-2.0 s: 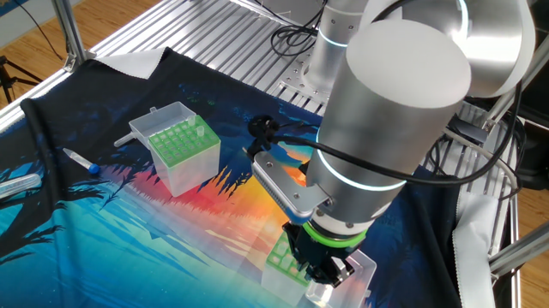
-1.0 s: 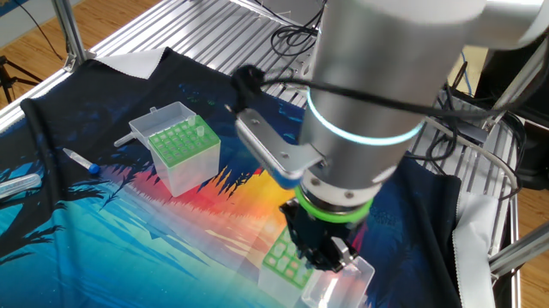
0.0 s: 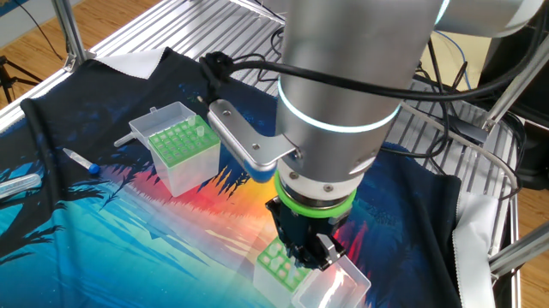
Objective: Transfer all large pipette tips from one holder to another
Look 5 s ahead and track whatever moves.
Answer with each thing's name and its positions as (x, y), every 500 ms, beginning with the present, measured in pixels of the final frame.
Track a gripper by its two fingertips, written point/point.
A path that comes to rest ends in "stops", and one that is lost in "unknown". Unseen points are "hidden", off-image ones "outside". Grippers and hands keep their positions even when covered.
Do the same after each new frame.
large clear pipette tip: (290, 277) (290, 277) (290, 277) (289, 276) (289, 271) (292, 250) (298, 232) (294, 223) stops
gripper: (300, 260)/(296, 255) (300, 262)/(296, 257) (300, 260)/(296, 255) (300, 260)/(296, 256) (299, 252)/(295, 248) (306, 225)/(302, 220) (308, 211)/(303, 206) (304, 203)/(299, 199) stops

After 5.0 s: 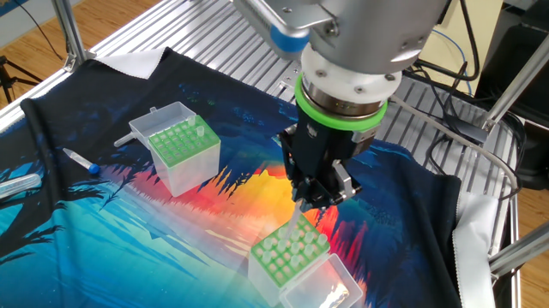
large clear pipette tip: (293, 222) (296, 224) (296, 225) (297, 229) (298, 233) (298, 233) (298, 233) (287, 199) (279, 187) (270, 172) (268, 168)
gripper: (304, 203)/(299, 198) (304, 205)/(300, 200) (305, 201)/(300, 197) (308, 213)/(303, 208) (308, 213)/(304, 208) (308, 212)/(304, 207) (308, 213)/(303, 208) (296, 179)/(292, 175) (278, 144)/(274, 140) (273, 142)/(269, 138) (273, 141)/(269, 138)

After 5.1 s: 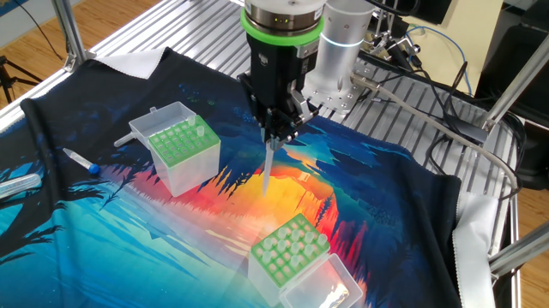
large clear pipette tip: (268, 168) (267, 167) (266, 165) (259, 153) (243, 132) (229, 121) (229, 121) (229, 121) (229, 121) (227, 120) (220, 115)
gripper: (273, 142)/(269, 138) (272, 142)/(269, 138) (273, 141)/(269, 138) (262, 122)/(258, 118) (243, 101)/(238, 98) (231, 92)/(226, 89) (230, 92)/(226, 90) (230, 93)/(226, 90) (229, 93)/(226, 90) (230, 92)/(226, 89) (219, 82)/(214, 80)

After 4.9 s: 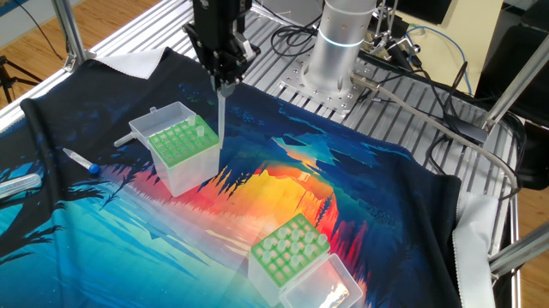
large clear pipette tip: (221, 117) (213, 105) (204, 98) (202, 104) (201, 108) (199, 110) stops
gripper: (222, 89)/(218, 86) (214, 76)/(210, 74) (205, 70)/(201, 68) (203, 74)/(199, 72) (202, 78)/(198, 76) (200, 82)/(195, 80) (199, 83)/(195, 82) stops

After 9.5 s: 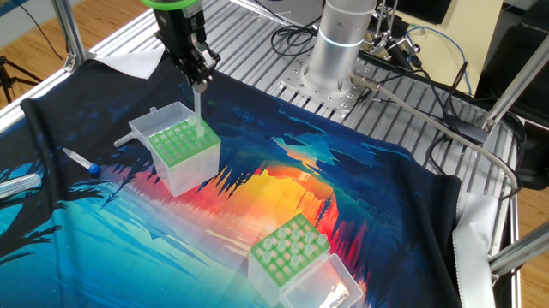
large clear pipette tip: (198, 116) (197, 119) (196, 122) (196, 125) (196, 132) (197, 140) (197, 145) (198, 158) stops
gripper: (199, 87)/(195, 84) (193, 89)/(190, 87) (192, 90)/(188, 87) (194, 94)/(190, 92) (198, 100)/(195, 97) (195, 111)/(192, 108) (196, 116)/(193, 114) (200, 119)/(191, 112) (210, 122)/(208, 120) (234, 137)/(234, 137) (247, 150)/(247, 150)

